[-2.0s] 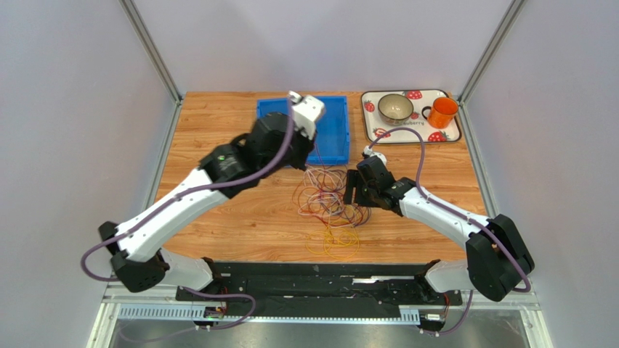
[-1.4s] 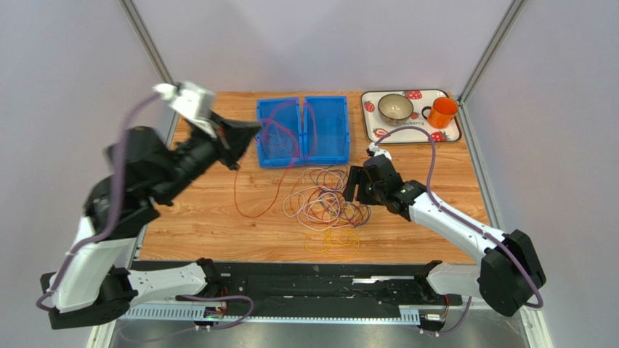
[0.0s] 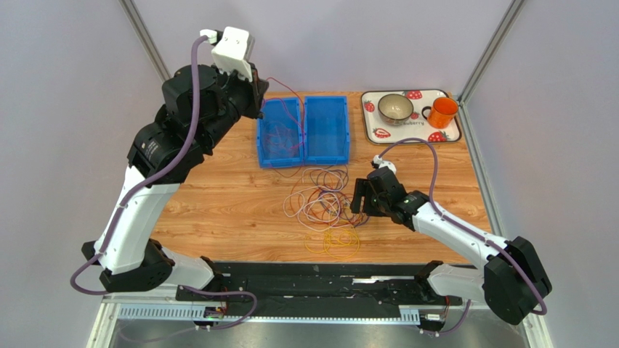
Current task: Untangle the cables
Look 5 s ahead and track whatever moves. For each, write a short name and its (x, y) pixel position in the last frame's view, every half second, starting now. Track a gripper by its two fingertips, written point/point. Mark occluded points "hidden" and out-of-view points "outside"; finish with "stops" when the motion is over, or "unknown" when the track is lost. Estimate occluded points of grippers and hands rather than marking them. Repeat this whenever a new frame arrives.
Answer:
red cable: (286, 132) (283, 122) (280, 118) (276, 123) (276, 131) (277, 137) stops
robot's left gripper: (266, 82)/(266, 82) (262, 41)/(262, 41) (257, 31)/(257, 31) (264, 48)/(264, 48) (266, 66)/(266, 66) (269, 99)/(276, 98) (247, 112)/(267, 105) (237, 135)/(251, 123) (245, 136)/(255, 124) (245, 136)/(252, 125) (252, 135)/(252, 135)

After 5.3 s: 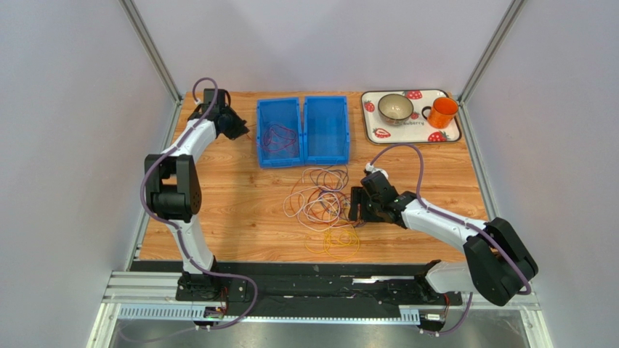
robot's left gripper: (248, 130)/(248, 130) (268, 99)/(268, 99) (273, 99)/(273, 99) (270, 108)/(282, 107) (260, 95)/(282, 93) (266, 160)/(286, 161) (237, 192)/(258, 194) (237, 199)/(257, 202) stops
robot's right gripper: (349, 216)/(368, 217) (347, 215)/(366, 216) (347, 214)/(366, 215) (347, 214)/(366, 215) (348, 214)/(367, 215) (348, 198)/(366, 199) (357, 198)/(372, 198) (359, 206)/(366, 207) (361, 214)/(374, 215) (363, 205)/(363, 205) (352, 138)/(352, 138)

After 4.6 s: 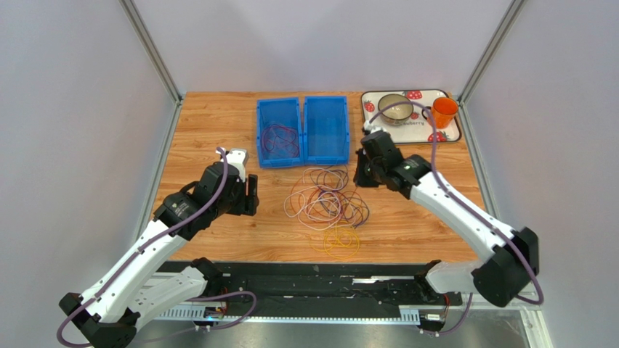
red cable: (320, 198) (321, 193) (320, 194) (320, 195) (320, 195) (320, 195) (320, 195) (320, 195) (319, 191) (314, 179) (301, 138)
robot's left gripper: (238, 199)/(257, 202) (239, 198)/(258, 200) (240, 199)/(258, 201) (285, 212)/(300, 218) (325, 211)/(340, 219) (338, 209)/(355, 221) (340, 201)/(356, 213) (349, 204)/(349, 204) (341, 191)/(341, 191) (326, 154)/(326, 154) (292, 68)/(292, 68)
robot's right gripper: (355, 181)/(356, 181) (359, 122)/(359, 122) (354, 133)/(354, 133) (362, 154)/(363, 154) (364, 154)/(364, 154) (365, 153)/(366, 153) (365, 154)/(365, 154) (364, 155)/(365, 155) (364, 156)/(366, 156) (358, 149)/(358, 149) (358, 160)/(358, 160)

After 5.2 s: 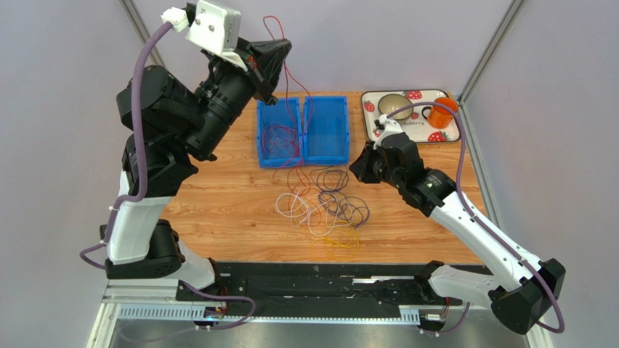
red cable: (295, 121) (299, 108) (301, 114) (290, 116) (290, 116) (288, 109) (262, 102) (242, 101) (244, 116) (266, 151) (271, 160)
white cable: (310, 210) (309, 207) (310, 209) (311, 209) (310, 210) (309, 208) (320, 202) (332, 200) (339, 198) (329, 198) (324, 201)
orange cable: (322, 200) (322, 200) (322, 203) (322, 205) (322, 205) (322, 205) (325, 205) (327, 205) (330, 208) (336, 212) (337, 212)
robot's left gripper: (288, 42)/(288, 42) (292, 28)/(292, 28) (303, 43)/(303, 43) (295, 46)/(295, 46) (295, 48)/(295, 48) (280, 35)/(280, 35) outside outside outside (268, 76)/(268, 76) (274, 90)/(274, 90)
robot's right gripper: (351, 167)/(352, 167) (321, 184)/(334, 183) (302, 197)/(315, 196) (276, 201)/(291, 201) (263, 202)/(270, 201) (289, 209)/(290, 209) (346, 214)/(346, 214) (378, 207)/(379, 207) (405, 199)/(406, 200) (367, 187)/(387, 197) (334, 205)/(354, 204)

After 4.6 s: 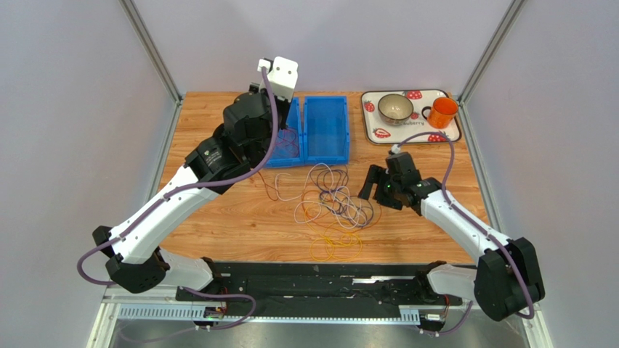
red cable: (271, 160) (271, 159) (270, 159) (268, 160) (268, 160) (267, 166) (266, 169) (260, 159) (253, 149) (262, 156) (284, 135)
robot's left gripper: (277, 91)/(277, 91) (271, 90)/(271, 90) (255, 96)/(255, 96) (256, 100)/(256, 100) (256, 100)/(256, 100) (262, 101)/(262, 101) (271, 102)/(271, 102) (260, 101)/(260, 101) (201, 92)/(201, 92) (214, 101)/(214, 101) (266, 71)/(266, 71)
robot's right gripper: (359, 196)/(380, 203) (325, 201)/(343, 201) (289, 207)/(305, 201) (283, 205)/(297, 194) (283, 206)/(293, 196) (289, 202)/(289, 202) (280, 196)/(280, 195) (316, 184)/(316, 184) (349, 183)/(349, 183) (334, 170)/(334, 170) (313, 162)/(313, 162)

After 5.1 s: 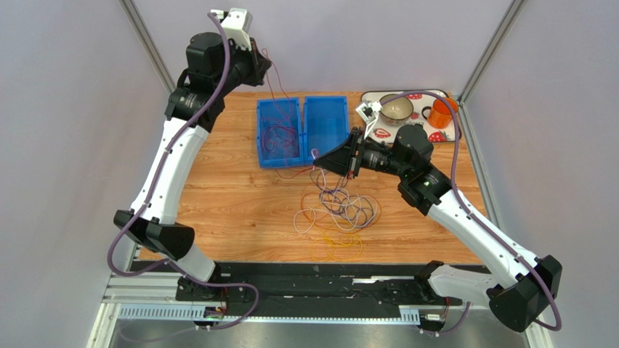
red cable: (283, 129) (283, 134) (288, 139) (287, 145) (287, 152) (287, 158) stops
robot's left gripper: (269, 62)/(269, 62) (281, 67)/(281, 67) (272, 78)/(272, 78) (273, 84)/(273, 84) (274, 101)/(274, 101) (283, 127)/(283, 127) (272, 119)/(289, 117) (249, 139)/(266, 139) (272, 174)/(288, 181) (288, 176)/(302, 185) (299, 178)/(299, 178)
robot's right gripper: (314, 161)/(314, 161) (310, 160)/(310, 160) (309, 161)/(309, 161) (306, 161)/(306, 161) (300, 159)/(300, 159) (299, 158)/(299, 158) (299, 156)/(299, 156) (299, 151)/(299, 151) stops

